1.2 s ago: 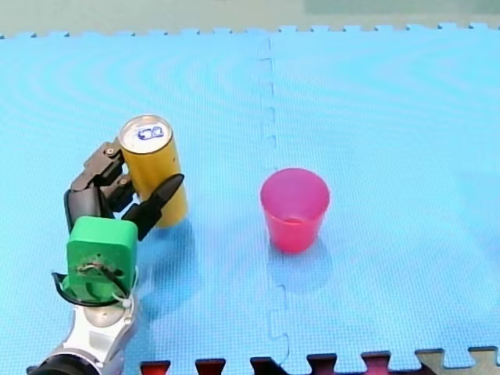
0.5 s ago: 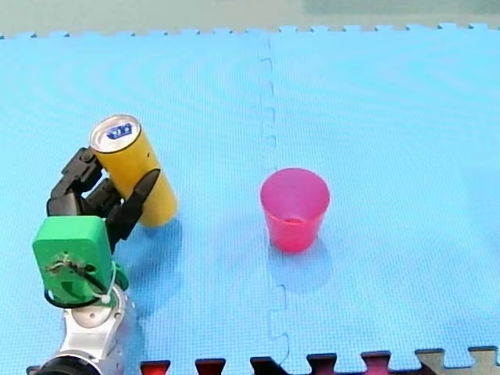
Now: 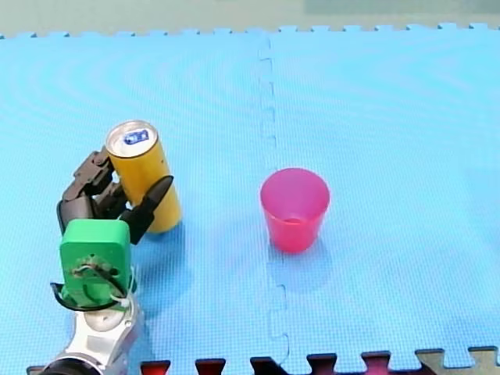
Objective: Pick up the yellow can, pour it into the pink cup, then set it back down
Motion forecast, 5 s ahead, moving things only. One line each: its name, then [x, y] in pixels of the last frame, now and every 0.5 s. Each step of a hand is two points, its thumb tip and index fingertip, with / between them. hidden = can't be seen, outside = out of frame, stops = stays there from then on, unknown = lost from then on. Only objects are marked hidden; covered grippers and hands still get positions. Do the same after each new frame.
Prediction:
yellow can: [145, 177] [152, 185] [157, 189] [158, 191] [161, 192] [158, 191] [153, 193] stops
left robot hand: [171, 178]/[135, 146] [179, 185]/[146, 153] [182, 189]/[150, 158] [183, 191]/[149, 160] [189, 196]/[151, 155] [190, 198]/[128, 136] [187, 191]/[104, 123] [175, 184]/[89, 125] [158, 186]/[77, 135] [154, 207]/[74, 149] [163, 242]/[93, 175]

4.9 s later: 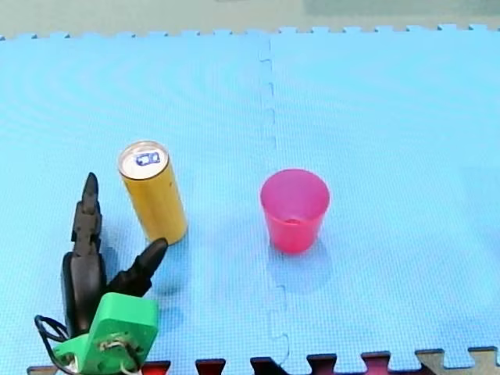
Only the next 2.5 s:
left robot hand: [164, 241]/[92, 174] [161, 246]/[95, 178] [155, 245]/[95, 177] [155, 241]/[94, 172] [150, 236]/[90, 163] [148, 231]/[89, 157]

